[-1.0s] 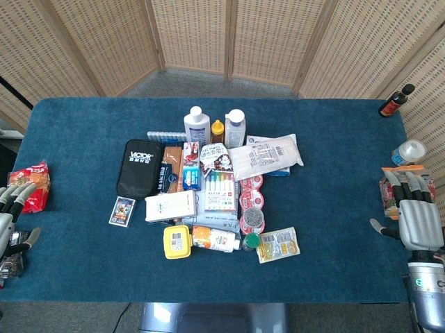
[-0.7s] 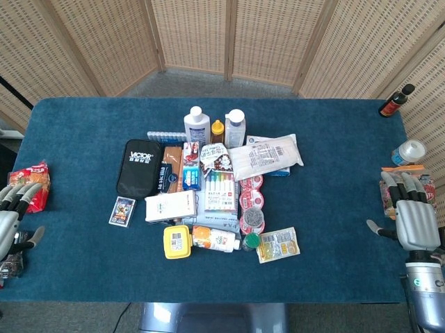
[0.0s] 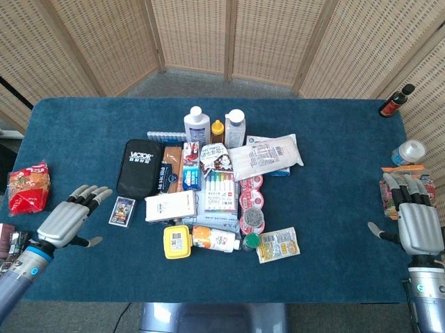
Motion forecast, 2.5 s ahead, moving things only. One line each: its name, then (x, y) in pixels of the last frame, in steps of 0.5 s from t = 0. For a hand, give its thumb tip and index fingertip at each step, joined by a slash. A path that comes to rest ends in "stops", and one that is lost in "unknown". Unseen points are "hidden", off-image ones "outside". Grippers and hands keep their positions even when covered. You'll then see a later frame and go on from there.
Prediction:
white carton: (170, 206) (170, 206) (170, 206) (169, 204) (159, 187) (156, 173)
white lotion bottle with blue label: (197, 128) (197, 128) (197, 128) (197, 124) (202, 114) (202, 114)
left robot hand: (102, 239)/(111, 191) (146, 228)/(159, 185) (167, 225)/(180, 184) (166, 221)/(174, 185) (158, 207)/(165, 166) (153, 198)/(161, 148)
right robot hand: (369, 223)/(385, 174) (380, 228)/(400, 178) (386, 230)/(407, 181) (387, 230)/(408, 180) (382, 230)/(404, 182) (383, 232)/(405, 183)

